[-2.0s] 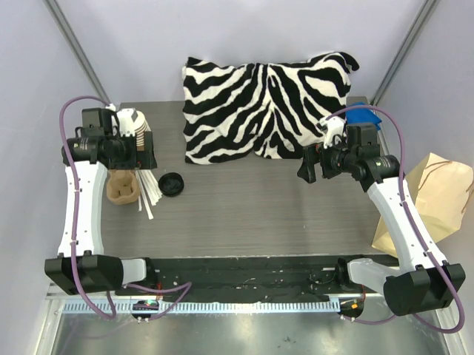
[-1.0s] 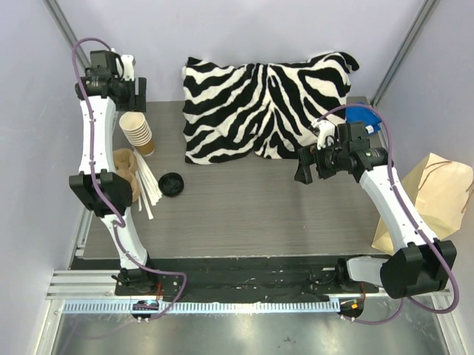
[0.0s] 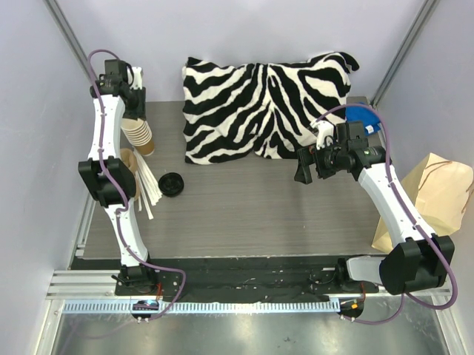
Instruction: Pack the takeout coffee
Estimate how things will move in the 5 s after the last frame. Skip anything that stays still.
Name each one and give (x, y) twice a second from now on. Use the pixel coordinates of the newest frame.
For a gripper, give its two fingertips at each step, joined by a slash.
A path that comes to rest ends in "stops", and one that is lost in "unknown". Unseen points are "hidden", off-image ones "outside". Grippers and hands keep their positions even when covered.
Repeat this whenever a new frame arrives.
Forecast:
brown paper cup: (136, 128) (135, 128) (133, 129) (133, 124) (133, 118) hidden hidden hidden (252, 203) stops
robot's left gripper: (138, 118)/(145, 118) (140, 120)/(144, 120) (140, 120)/(140, 120) (136, 115)/(136, 115) (138, 114)/(138, 114) (133, 99)/(133, 99) (164, 103)/(164, 103) (244, 186)/(244, 186) (259, 208)/(259, 208) (255, 205)/(260, 219) (205, 125)/(223, 143)

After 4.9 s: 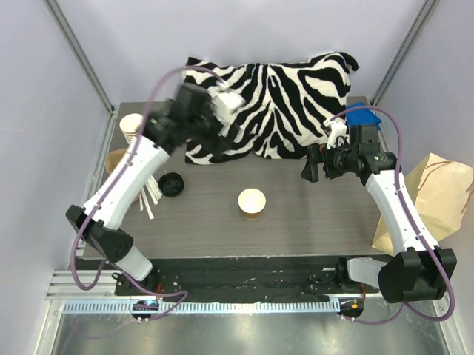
robot's left gripper: (214, 130)/(231, 149) (139, 109)/(159, 120) (130, 118)/(147, 129) (140, 134)/(150, 142) (144, 136)/(146, 137) (148, 131)/(149, 131) (141, 120)/(153, 127) (124, 106)/(145, 116) (161, 172)/(180, 184) (171, 182)/(182, 188) (175, 188)/(183, 192)

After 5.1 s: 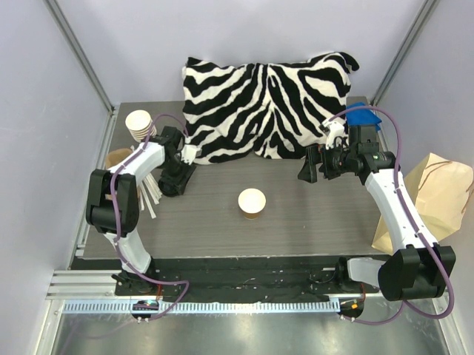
black cup lid: (171, 184) (170, 185) (169, 184) (168, 183) (166, 180) (166, 163) (167, 164) (167, 164) hidden hidden hidden
black cup lid: (171, 186) (171, 186) (171, 186) (171, 186) (171, 186) (171, 186) (171, 186) (171, 186) (171, 186) (177, 185) (186, 184)
robot's left gripper: (176, 189)/(183, 193) (179, 190)/(180, 191) (177, 186)/(178, 186) (178, 184)/(179, 185) (176, 184)/(177, 185) (177, 167)/(178, 167) (172, 166)/(184, 171) (166, 183)/(179, 191) (167, 195)/(178, 203) (176, 203)/(177, 204) (181, 195)/(181, 195)
robot's right gripper: (299, 176)/(319, 170) (299, 176)/(319, 170) (299, 176)/(318, 170) (296, 175)/(315, 170) (279, 173)/(296, 167) (280, 173)/(298, 166) (281, 172)/(299, 166) stops

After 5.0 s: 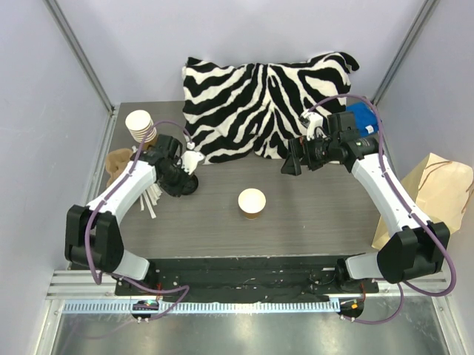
black cup lid: (186, 184) (186, 184) (186, 184) (191, 184) (204, 184) (219, 190) (229, 201) (231, 208) (231, 215) (232, 220) (244, 199)
robot's left gripper: (181, 195)/(181, 195) (182, 188)/(192, 200) (188, 189)/(195, 199) (190, 192)/(192, 196) (204, 190)/(204, 190) (225, 200)/(225, 200) (230, 207)/(230, 207) (232, 216)/(232, 216) (233, 224)/(233, 224) (233, 218)/(232, 219) (212, 170)/(217, 186)
robot's right gripper: (282, 170)/(300, 163) (281, 165)/(299, 157) (281, 167)/(299, 159) (281, 167)/(299, 160) (278, 163)/(294, 155) (284, 173)/(296, 147) (255, 197)/(256, 161) (240, 217)/(233, 182) (232, 226)/(226, 210) (233, 225)/(230, 216) (243, 203)/(245, 194)

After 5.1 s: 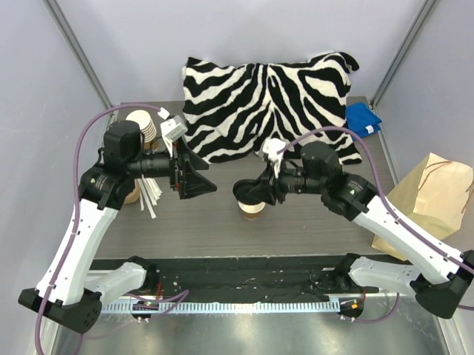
robot's left gripper: (210, 167)/(217, 185) (226, 186)/(232, 193) (241, 189)/(242, 191) (244, 191)/(245, 191) (246, 187)/(247, 187) (246, 189)/(247, 188) (246, 189)/(247, 188) (246, 189)/(247, 188) (241, 192)/(246, 191) (204, 185)/(214, 180) (202, 182)/(214, 179)
robot's right gripper: (247, 195)/(250, 188) (242, 194)/(244, 190) (241, 186)/(243, 183) (249, 180)/(255, 177) (256, 179)/(261, 177) (257, 180)/(259, 179) (255, 182)/(257, 181) (254, 185)/(256, 185) (256, 184)/(256, 184) (262, 186)/(262, 186) (262, 189)/(262, 189)

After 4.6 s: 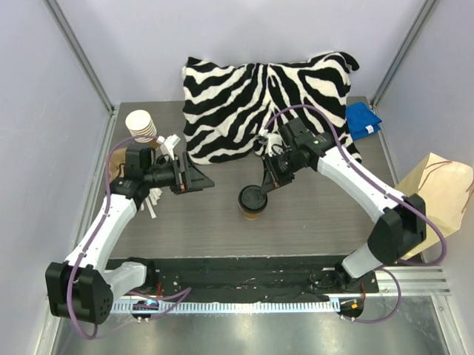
robot's left gripper: (203, 187)/(214, 183) (202, 182)/(214, 179) (204, 166)/(215, 165) (208, 167)/(218, 162) (208, 169)/(218, 164) (209, 169)/(218, 164) (208, 170)/(218, 165) (208, 170)/(218, 165) (221, 176)/(227, 175) (252, 205)/(252, 205) (253, 204)/(253, 204)
robot's right gripper: (263, 192)/(263, 192) (262, 189)/(262, 189) (263, 189)/(263, 189) (260, 191)/(260, 191) (259, 188)/(259, 188) (259, 190)/(259, 190) (258, 190)/(259, 189) (257, 192)/(261, 190) (270, 170)/(274, 170) (253, 198)/(253, 198) (255, 202)/(255, 202)

